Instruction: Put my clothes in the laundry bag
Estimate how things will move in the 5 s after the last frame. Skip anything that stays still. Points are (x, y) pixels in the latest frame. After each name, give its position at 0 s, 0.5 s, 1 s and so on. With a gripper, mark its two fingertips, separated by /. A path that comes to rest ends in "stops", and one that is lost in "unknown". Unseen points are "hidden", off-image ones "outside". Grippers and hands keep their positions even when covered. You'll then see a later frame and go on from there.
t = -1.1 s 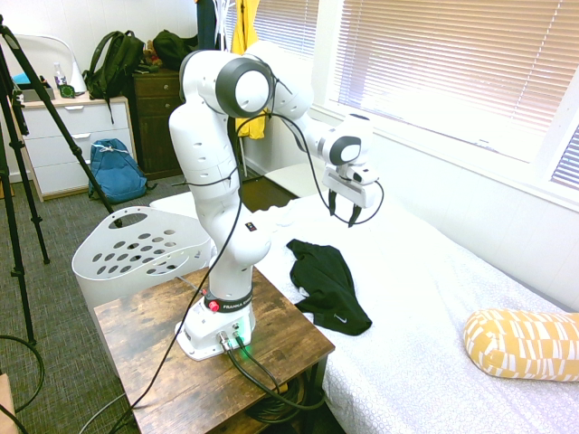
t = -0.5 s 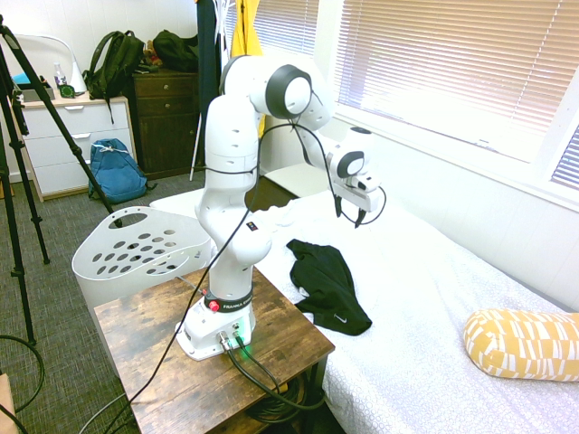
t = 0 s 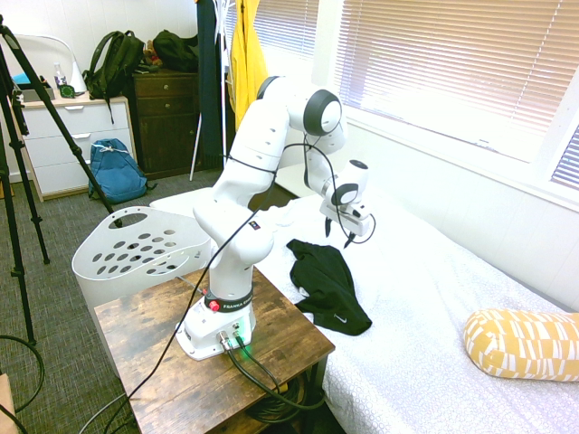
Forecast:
black Nike garment: (327, 288) (327, 288) (327, 288) (328, 289) (328, 289) (329, 289) (330, 277) (322, 236) (270, 180) (213, 174) (186, 205)
gripper: (345, 248)/(328, 237) (338, 278)/(322, 269) (336, 288)/(320, 278) (333, 289)/(322, 281) (332, 289)/(327, 285) (332, 285)/(332, 285) (342, 252)/(342, 251) (336, 192)/(335, 192) (285, 138)/(285, 138) (223, 129)/(223, 129) (198, 158)/(197, 158)

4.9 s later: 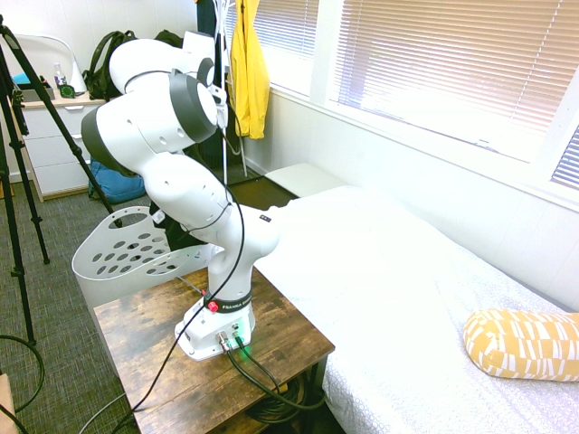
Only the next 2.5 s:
black Nike garment: (185, 199) (188, 236) (188, 250) (189, 254) hidden hidden
gripper: (198, 151)/(197, 151) (195, 209)/(195, 208) (186, 228)/(185, 228) (189, 229)/(187, 229) (199, 230)/(187, 230) (258, 214)/(238, 213)

